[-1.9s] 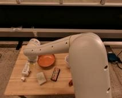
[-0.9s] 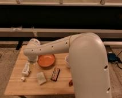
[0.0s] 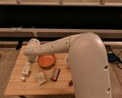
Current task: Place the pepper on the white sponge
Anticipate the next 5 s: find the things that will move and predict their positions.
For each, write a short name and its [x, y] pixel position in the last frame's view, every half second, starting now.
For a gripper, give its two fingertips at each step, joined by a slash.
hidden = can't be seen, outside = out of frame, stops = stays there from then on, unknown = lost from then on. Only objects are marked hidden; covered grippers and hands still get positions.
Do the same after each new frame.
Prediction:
dark red pepper: [74, 81] [74, 81] [74, 81] [74, 81] [74, 81] [74, 81] [74, 81] [74, 81] [71, 81] [62, 76] [52, 73]
robot's right gripper: [31, 72]/[33, 59] [32, 73]/[34, 59] [43, 77]/[43, 63] [55, 81]/[55, 67] [66, 87]/[66, 73] [70, 87]/[71, 74] [72, 87]/[73, 74] [73, 86]/[73, 77] [72, 81]/[72, 80] [63, 77]/[63, 76] [52, 72]/[52, 72]

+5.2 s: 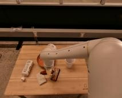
dark red pepper: [47, 72] [45, 74] [42, 75] [40, 76] [40, 76] [38, 75] [35, 77] [30, 78] [29, 78] stops
white labeled bottle: [27, 69] [27, 69] [27, 69] [27, 69] [27, 69] [27, 69] [27, 69] [27, 69] [27, 69] [26, 69] [25, 69]
robot's right gripper: [48, 73]/[48, 72] [41, 76]/[41, 75] [42, 76]/[41, 76] [40, 76]/[40, 76] [41, 78]/[40, 75] [40, 81]/[37, 71] [40, 83]/[37, 71] [41, 83]/[37, 72] [40, 83]/[36, 71] [37, 82]/[31, 71] [34, 82]/[27, 72]

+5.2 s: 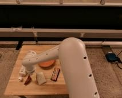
dark red pepper: [29, 79] [29, 79] [29, 78] [32, 77] [35, 76] [38, 75] [40, 75] [40, 76] stops
robot's right gripper: [33, 83]/[25, 73] [30, 82]/[25, 75] [29, 78]/[28, 77] [31, 77]/[30, 76] [35, 76]/[34, 75] [39, 75]/[39, 74] [40, 75]/[40, 75] [41, 77]/[40, 75] [42, 81]/[39, 73] [43, 83]/[38, 71] [43, 83]/[38, 71]

